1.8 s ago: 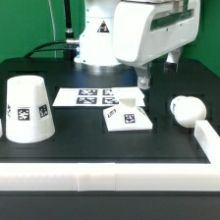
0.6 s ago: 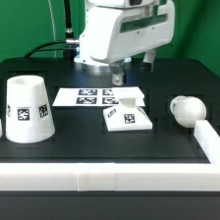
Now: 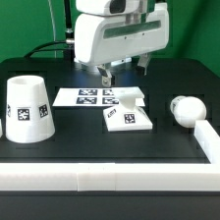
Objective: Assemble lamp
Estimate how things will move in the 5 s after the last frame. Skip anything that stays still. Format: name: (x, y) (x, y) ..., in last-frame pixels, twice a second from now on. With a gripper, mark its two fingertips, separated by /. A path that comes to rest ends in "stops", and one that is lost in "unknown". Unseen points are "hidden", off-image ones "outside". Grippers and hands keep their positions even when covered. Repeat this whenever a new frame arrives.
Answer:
white lamp base: (128, 111) (128, 111) (128, 111) (128, 111) (127, 111) (127, 111) (135, 117) (159, 135) (174, 142) (186, 149) (186, 149)
gripper: (111, 84)/(137, 76) (108, 84)/(143, 80) (109, 86)/(146, 83) (109, 97)/(146, 94) (110, 100)/(144, 98) (114, 100)/(141, 98) (117, 103)/(146, 101) (142, 121)/(174, 117) (168, 136)/(204, 132) (171, 139)/(209, 136) (166, 140)/(214, 136)

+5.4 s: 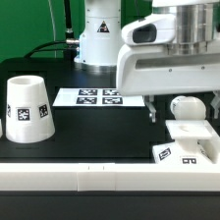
white lamp bulb: (188, 111) (188, 111) (188, 111) (188, 111) (188, 111) (188, 111) (188, 111) (189, 110) (190, 108) (188, 87) (185, 74)
gripper: (162, 121)/(208, 118) (169, 92)/(210, 88) (170, 92)/(209, 89) (174, 96)/(212, 91) (174, 96)/(210, 92) (172, 106)/(207, 101) (174, 112)/(210, 107) (176, 119)/(212, 113) (179, 118)/(208, 113) (174, 88)/(206, 82) (175, 86)/(208, 79)

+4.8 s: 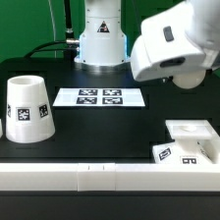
white lamp bulb: (186, 73) (185, 76) (186, 68) (185, 75) (189, 73) (196, 81) (196, 90) (194, 96) stops
gripper: (172, 79)/(204, 73) (170, 83)/(204, 75) (169, 70)/(207, 63) (166, 70)/(206, 64) (167, 65)/(209, 60) (180, 71)/outside (179, 80)/(218, 75) (176, 87)/(215, 82) (173, 87)/(218, 82) (173, 67)/outside (173, 62)/outside

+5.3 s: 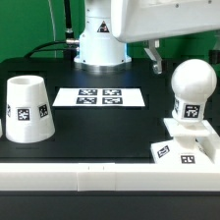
white lamp base: (184, 146) (184, 146) (184, 146) (184, 146) (185, 146) (186, 148) (186, 150) stops
white lamp bulb: (192, 97) (193, 97) (193, 97) (192, 97) (191, 97) (189, 98) (187, 98) (188, 99) (194, 99) stops
gripper: (166, 71)/(212, 63) (166, 76)/(212, 66) (170, 81)/(212, 73) (169, 87)/(211, 79) (172, 87)/(207, 80) (167, 86)/(209, 83) (167, 85)/(209, 86) (175, 82)/(207, 88) (191, 81)/(211, 90) (179, 82)/(215, 90) (173, 85)/(218, 88)

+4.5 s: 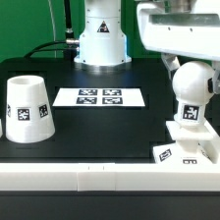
white lamp base: (187, 150) (187, 150) (187, 150) (187, 150) (187, 150) (187, 150) (187, 150) (185, 150) (182, 149) (180, 148) (179, 147)
white lamp bulb: (193, 100) (193, 100) (195, 100) (195, 100) (194, 100) (195, 100) (195, 100) (193, 100) (188, 99) (186, 99) (186, 98)
gripper: (179, 82)/(215, 90) (173, 85)/(218, 88) (172, 86)/outside (175, 89)/(218, 81) (184, 91)/(208, 79) (191, 95)/(198, 80) (202, 96)/(194, 81) (203, 95)/(192, 82) (196, 95)/(188, 81) (181, 96)/(195, 82) (176, 94)/(202, 84)

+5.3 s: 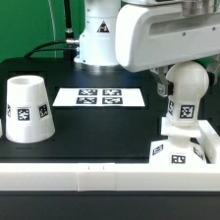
white lamp base: (179, 146) (179, 146) (181, 145) (182, 145) (184, 145) stops
gripper: (171, 93)/(205, 85) (167, 92)/(208, 87) (165, 90)/(207, 90) (168, 88)/(203, 92) (180, 86)/(203, 95) (177, 85)/(206, 95) (174, 86)/(216, 91) (164, 87)/(215, 85) (166, 90)/(213, 82) (176, 93)/(212, 80) (184, 96)/(202, 81)

